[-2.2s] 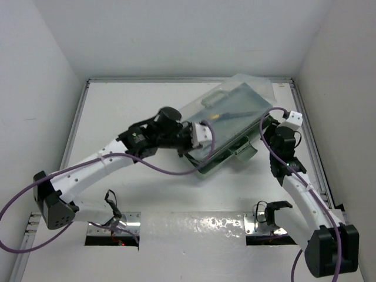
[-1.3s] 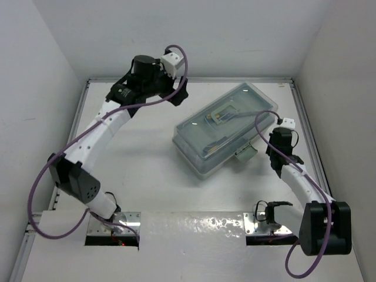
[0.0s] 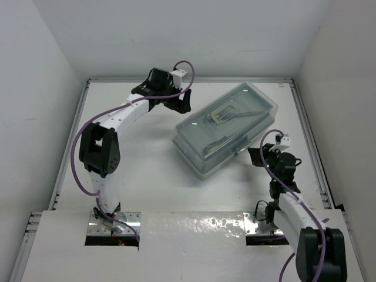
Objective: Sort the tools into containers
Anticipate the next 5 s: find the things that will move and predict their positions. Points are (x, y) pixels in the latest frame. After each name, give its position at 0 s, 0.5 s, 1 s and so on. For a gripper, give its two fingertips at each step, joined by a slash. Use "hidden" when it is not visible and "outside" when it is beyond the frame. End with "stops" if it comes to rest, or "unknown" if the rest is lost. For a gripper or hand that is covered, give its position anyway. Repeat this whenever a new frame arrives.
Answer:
green toolbox with clear lid: (224, 129) (224, 128) (221, 126) (220, 125) (218, 123) (216, 123) (214, 121) (212, 120) (214, 121) (219, 121) (223, 123)
robot's left gripper: (176, 102)/(190, 109) (178, 102)/(191, 109) (177, 102)/(190, 109) (176, 101)/(189, 109) (175, 102)/(188, 110) (175, 105)/(187, 114) (173, 105)/(186, 114) (173, 105)/(185, 114) (178, 103)/(190, 112) (192, 98)/(201, 110) (199, 94)/(209, 107)
robot's right gripper: (249, 148)/(249, 148) (242, 151)/(242, 151) (236, 148)/(245, 144) (230, 150)/(243, 141) (230, 148)/(243, 137) (232, 144)/(239, 138) (229, 137)/(237, 134) (228, 138)/(238, 132) (228, 143)/(237, 134) (224, 154)/(232, 147) (227, 158)/(236, 151)

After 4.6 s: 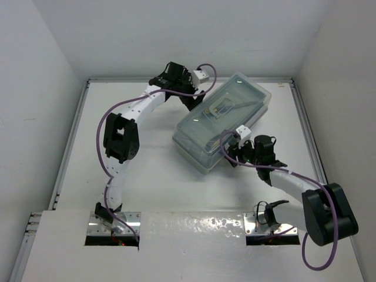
green toolbox with clear lid: (221, 122) (224, 124) (221, 120) (218, 118) (217, 116) (216, 115) (214, 114) stops
robot's left gripper: (196, 97)/(203, 109) (198, 91)/(210, 101) (176, 59)/(193, 64) (175, 91)/(188, 106) (170, 105)/(181, 122) (170, 109)/(179, 127) (169, 109)/(179, 127) (168, 110)/(178, 128) stops
robot's right gripper: (224, 155)/(233, 148) (227, 157)/(236, 150) (223, 147)/(233, 142) (225, 146)/(238, 136) (228, 140)/(241, 128) (224, 139)/(238, 128) (221, 135)/(237, 126) (220, 133)/(235, 125) stops

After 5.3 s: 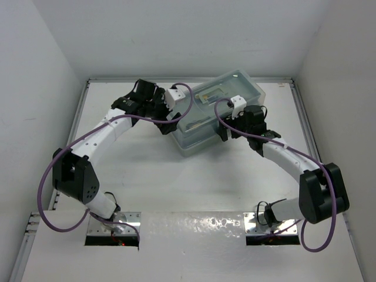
green toolbox with clear lid: (213, 112) (212, 111) (211, 110) (210, 109) (208, 108) (208, 107) stops
robot's right gripper: (218, 131)/(234, 123) (217, 129)/(232, 121) (216, 128)/(231, 120) (215, 128)/(230, 120) (211, 126)/(228, 116) (213, 131)/(229, 119) (217, 129)/(228, 119) (215, 122)/(217, 120) (213, 121)/(214, 120) (214, 127)/(215, 126) (216, 133)/(216, 133)

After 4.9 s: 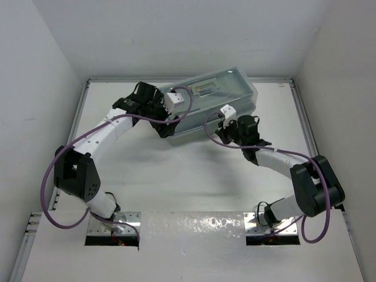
robot's left gripper: (164, 117)/(175, 134) (164, 117)/(175, 134) (165, 116)/(175, 133) (166, 117)/(175, 134) (161, 67)/(176, 78) (175, 75)/(186, 81) (176, 77)/(188, 82) (177, 77)/(189, 83) (174, 76)/(187, 83) (134, 66)/(153, 73) (116, 128)/(136, 132)
robot's right gripper: (216, 131)/(216, 131) (215, 137)/(215, 137) (211, 129)/(211, 129) (213, 130)/(214, 129) (218, 136)/(218, 136) (219, 139)/(219, 139) (221, 138)/(221, 138) (215, 132)/(215, 131) (226, 144)/(228, 142) (243, 157)/(263, 156) (256, 160)/(278, 163)

